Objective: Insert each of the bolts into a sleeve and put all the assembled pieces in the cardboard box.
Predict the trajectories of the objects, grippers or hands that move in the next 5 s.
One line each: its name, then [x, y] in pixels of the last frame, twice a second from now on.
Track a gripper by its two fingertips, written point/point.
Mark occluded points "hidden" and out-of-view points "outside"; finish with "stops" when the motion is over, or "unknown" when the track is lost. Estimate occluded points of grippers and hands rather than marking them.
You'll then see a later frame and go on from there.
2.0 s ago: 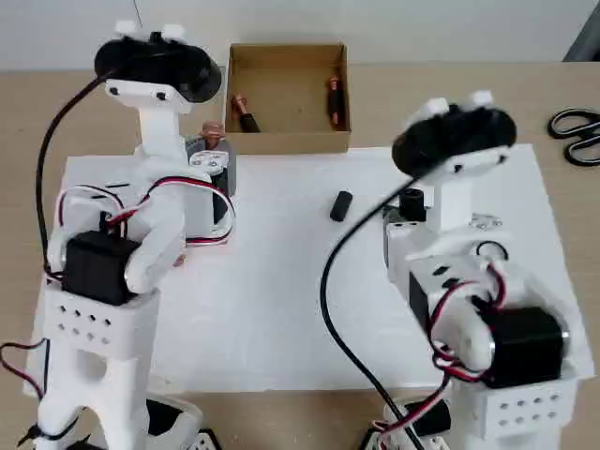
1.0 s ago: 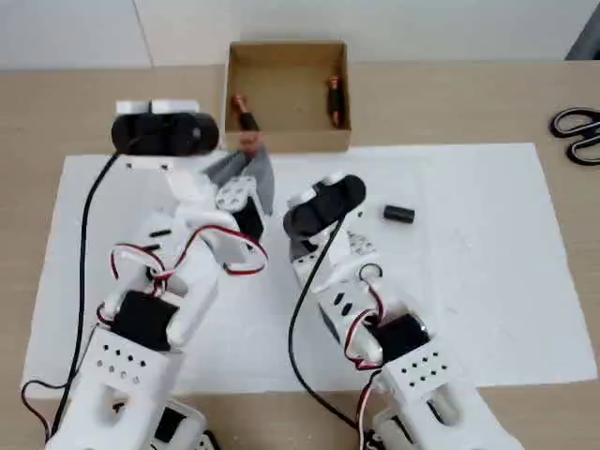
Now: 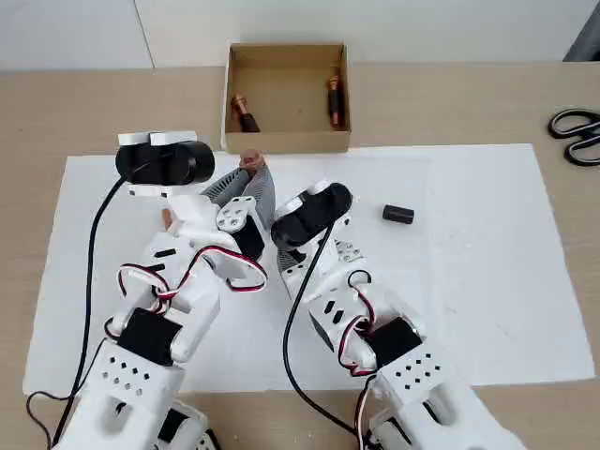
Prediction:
copper bolt: [252, 179] [242, 196] [244, 195] [244, 193] [254, 201] [255, 199] [261, 211] [266, 226] [268, 238] [271, 244] [285, 246]
left gripper: [244, 172]/[262, 167] [234, 188]/[253, 183] [235, 187]/[254, 182] [235, 185]/[254, 179] [247, 192]/[264, 187] [247, 190]/[265, 185] [254, 203]/[272, 198] [258, 217]/[276, 213] [259, 228]/[277, 225] [258, 231]/[280, 231] [232, 236]/[256, 238]
right gripper: [279, 247]/[298, 234] [278, 253]/[297, 239] [277, 255]/[296, 242] [266, 262]/[284, 247] [266, 262]/[284, 247] [266, 262]/[284, 247] [266, 262]/[284, 247] [266, 262]/[284, 247] [266, 263]/[284, 248] [266, 264]/[283, 249] [276, 260]/[295, 246]

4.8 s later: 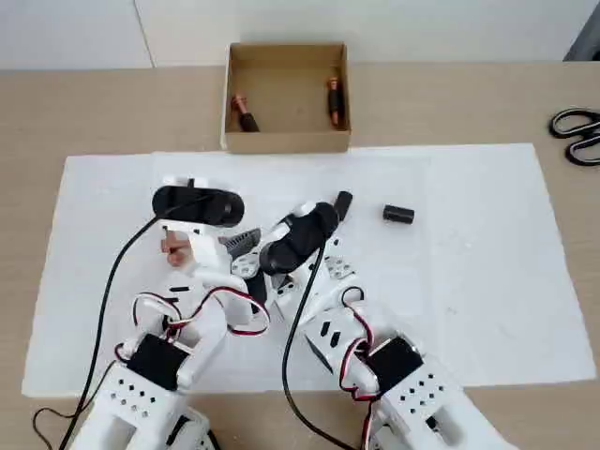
copper bolt: [275, 250] [300, 239] [326, 228] [327, 146] [328, 65] [322, 84] [316, 105] stops
black sleeve: hidden hidden [326, 234] [327, 150] [328, 67] [322, 85] [316, 105] stops
left gripper: [258, 233]/[284, 237] [194, 241]/[214, 240] [130, 250]/[143, 242] [131, 255]/[143, 247] [131, 260]/[143, 253] [132, 261]/[144, 255] stops
right gripper: [266, 264]/[284, 249] [291, 253]/[311, 240] [316, 241]/[337, 231] [318, 157]/[337, 149] [320, 72]/[337, 67] [312, 87]/[337, 81] [306, 102]/[339, 96] [313, 79]/[356, 70] [342, 64]/[388, 56] [379, 104]/[424, 97] [392, 212]/[433, 205]

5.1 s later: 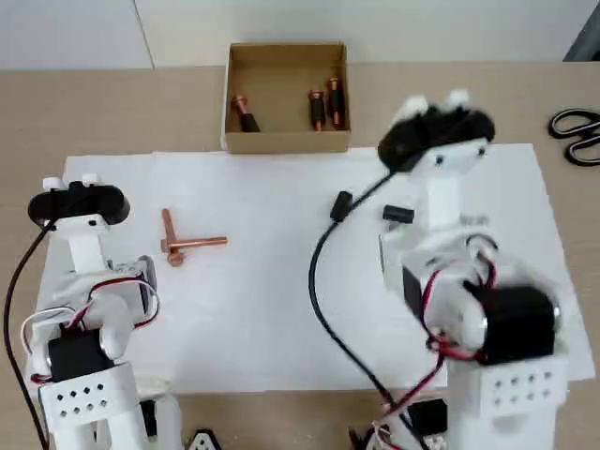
black sleeve: [341, 205] [341, 205] [341, 205] [341, 205] [341, 205] [341, 205] [341, 207] [348, 212] [358, 223] [361, 230] [362, 233]
right gripper: [394, 236]/[433, 229] [434, 247]/[471, 246] [406, 226]/[441, 226] [361, 197]/[395, 197] [338, 190]/[372, 190] [329, 198]/[364, 196] [330, 198]/[365, 200] [339, 199]/[369, 208] [348, 210]/[374, 224] [352, 220]/[374, 239] [356, 221]/[373, 244]

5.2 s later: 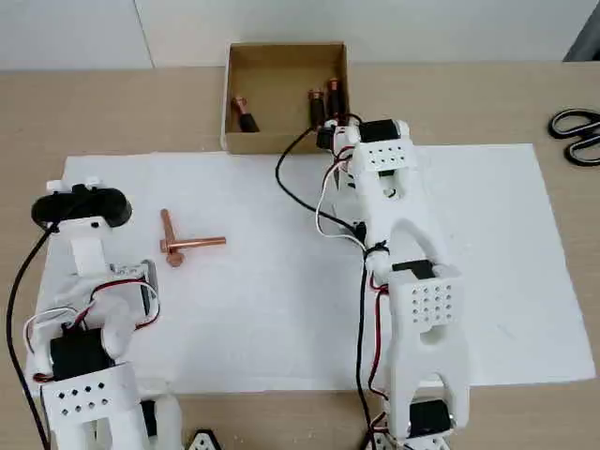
copper bolt: [193, 244] [190, 244] [183, 244] [182, 244] [182, 244] [182, 244] [182, 244] [183, 250] [223, 234] [228, 257] [228, 262]
copper bolt: [172, 238] [168, 238] [161, 238] [159, 238] hidden hidden hidden hidden hidden hidden hidden
black sleeve: [363, 233] [368, 233] [377, 215] [381, 215] [382, 223] [382, 226] [382, 226] [382, 226] [383, 232] stops
left gripper: [134, 267]/[147, 262] [134, 267]/[147, 262] [132, 267]/[147, 263] [155, 233]/[177, 217] [171, 243]/[193, 218] [172, 255]/[193, 230] [172, 253]/[186, 236] [173, 252]/[184, 243] [216, 232]/[231, 228] [224, 246]/[239, 250] [223, 249]/[244, 254]
right gripper: [357, 222]/[372, 246] [365, 222]/[374, 243] [373, 205]/[382, 225] [377, 206]/[386, 226] [378, 213]/[386, 233] [378, 217]/[386, 236] [378, 217]/[386, 236] [378, 217]/[386, 236] [380, 222]/[388, 242] stops

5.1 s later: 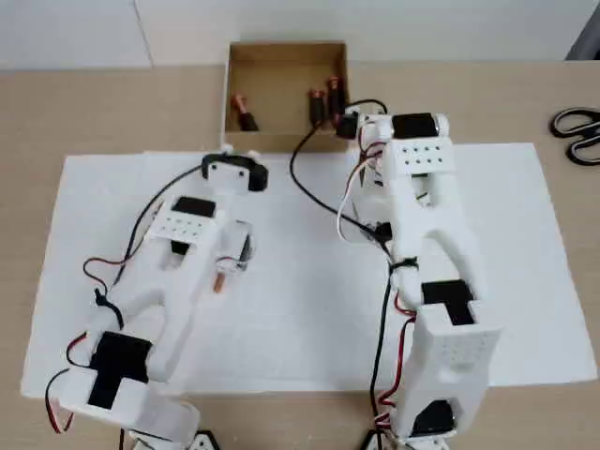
copper bolt: [228, 262] [227, 262] [227, 262] [227, 259] [228, 256] [214, 236] [193, 182] [205, 157] [232, 166] [256, 181] [267, 192]
black sleeve: [383, 232] [383, 232] [383, 232] [383, 232] [383, 232] hidden [422, 172] [375, 219] hidden hidden hidden
left gripper: [222, 248]/[245, 254] [217, 240]/[243, 246] [224, 244]/[241, 248] [225, 241]/[241, 245] [227, 238]/[241, 242] [210, 219]/[227, 222] [185, 175]/[204, 175] [195, 151]/[216, 147] [223, 159]/[244, 155] [248, 173]/[268, 169] [259, 184]/[279, 182]
right gripper: [380, 222]/[388, 242] [380, 222]/[388, 242] [380, 222]/[388, 242] [380, 222]/[388, 242] [380, 222]/[388, 242] [386, 187]/[405, 197] [404, 185]/[431, 182] [362, 228]/[388, 219] [315, 255]/[337, 243] [280, 276]/[298, 260] [280, 278]/[298, 262]

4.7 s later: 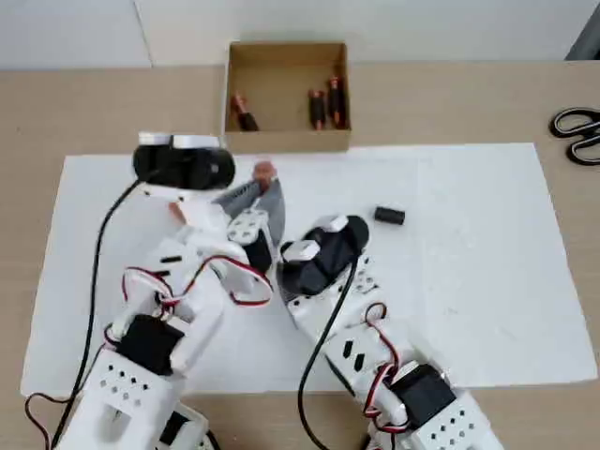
copper bolt: [263, 190] [269, 193] [267, 192] [277, 200] [277, 206] [273, 219] [271, 230] [274, 233] [275, 237] [276, 244] [278, 250]
left gripper: [256, 183]/[276, 180] [262, 186]/[281, 183] [260, 184]/[279, 181] [268, 191]/[288, 188] [269, 198]/[289, 195] [265, 210]/[285, 208] [262, 221]/[282, 219] [266, 224]/[285, 223] [265, 228]/[287, 228] [263, 235]/[289, 235] [263, 238]/[291, 240]

